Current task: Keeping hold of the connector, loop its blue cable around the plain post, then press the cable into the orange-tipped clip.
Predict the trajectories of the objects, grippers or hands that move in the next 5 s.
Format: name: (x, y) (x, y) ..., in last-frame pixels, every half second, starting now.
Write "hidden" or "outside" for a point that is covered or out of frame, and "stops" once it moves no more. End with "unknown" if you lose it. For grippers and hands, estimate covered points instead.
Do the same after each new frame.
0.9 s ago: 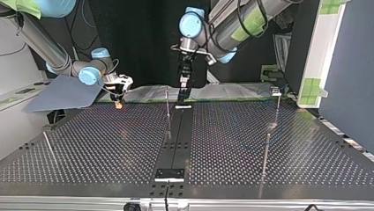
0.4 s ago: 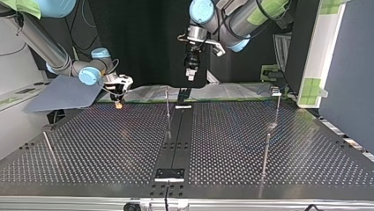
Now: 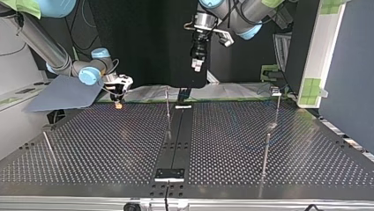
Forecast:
small cable connector: (119, 106) (116, 108) (110, 113) (113, 112) stops
robot's left gripper: (196, 68) (204, 58) (214, 44) (218, 37) stops
robot's right gripper: (120, 104) (116, 105) (111, 110) (115, 109) stops

